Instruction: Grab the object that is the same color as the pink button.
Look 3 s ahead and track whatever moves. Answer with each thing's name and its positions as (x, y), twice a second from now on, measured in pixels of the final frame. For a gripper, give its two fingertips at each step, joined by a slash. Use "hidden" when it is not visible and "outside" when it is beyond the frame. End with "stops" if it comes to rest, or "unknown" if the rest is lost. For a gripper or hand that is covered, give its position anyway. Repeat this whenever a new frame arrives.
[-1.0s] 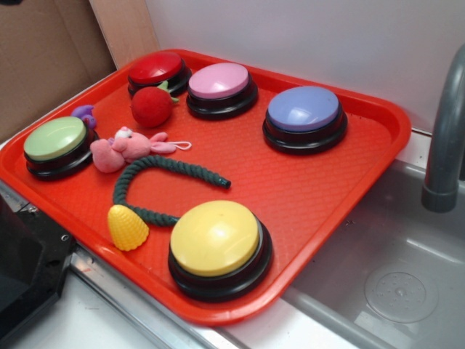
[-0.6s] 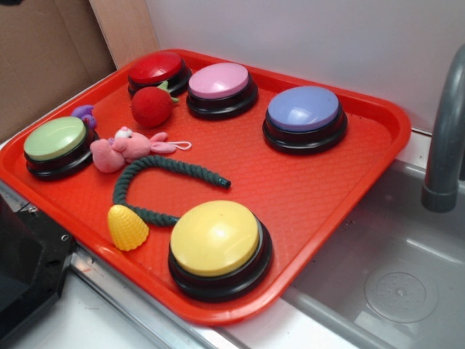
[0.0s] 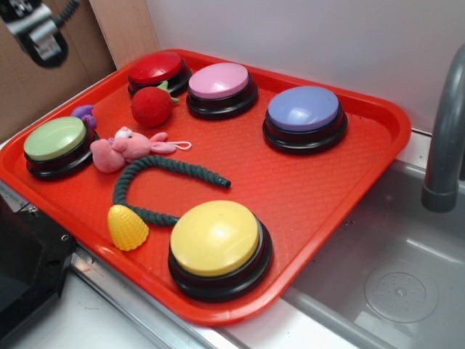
pink plush bunny: (129, 150) (129, 150) (129, 150) (128, 149) (122, 147) (109, 110) (106, 72)
robot's right gripper: (56, 47)/(74, 70) (114, 108)/(132, 140) (130, 143)/(151, 175) (137, 154)/(154, 179) (136, 160)/(148, 176) (117, 117)/(133, 129) (112, 89)/(134, 97)

